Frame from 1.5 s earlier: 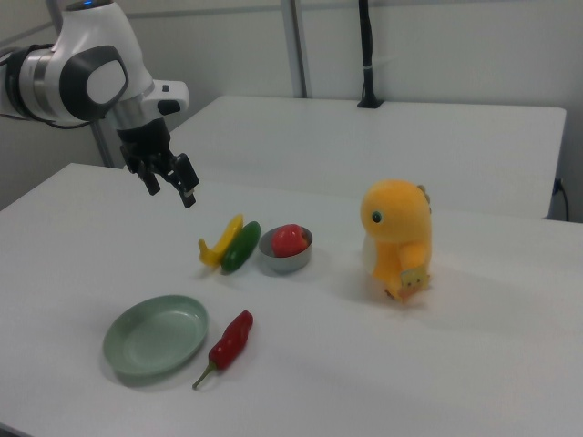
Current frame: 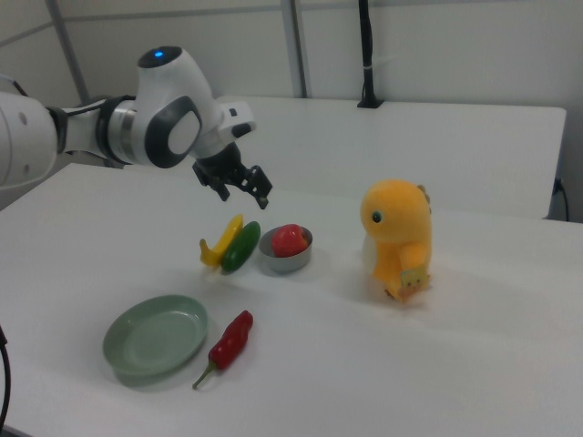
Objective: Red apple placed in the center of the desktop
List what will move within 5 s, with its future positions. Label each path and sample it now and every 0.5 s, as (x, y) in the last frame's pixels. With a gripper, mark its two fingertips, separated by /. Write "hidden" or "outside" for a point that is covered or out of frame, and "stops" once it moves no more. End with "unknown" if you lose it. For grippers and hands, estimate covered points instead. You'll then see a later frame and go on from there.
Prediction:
red apple: (290, 242) (290, 242) (290, 242) (290, 242) (291, 239) (291, 230) (292, 221) (273, 214) (223, 210) (174, 207) (160, 227)
gripper: (265, 206)/(230, 199) (299, 216)/(259, 220) (308, 233)/(269, 241) (311, 236)/(274, 246) (307, 242)/(281, 249) (308, 241)/(281, 249) (309, 235)/(282, 243) (295, 217)/(267, 226) (250, 198)/(222, 208) (186, 195)/(158, 203) (167, 236)/(141, 238)

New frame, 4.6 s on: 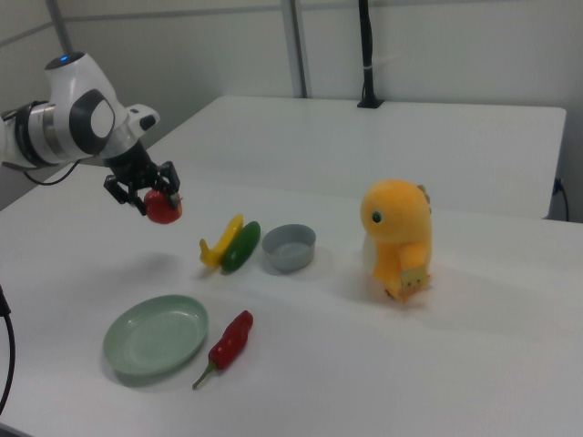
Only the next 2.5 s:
red apple: (163, 206) (159, 233) (155, 260) stops
gripper: (176, 206)/(149, 212) (166, 241)/(141, 242) (165, 262)/(140, 262) (168, 257)/(133, 258) (162, 223)/(131, 221) (203, 203)/(176, 189)

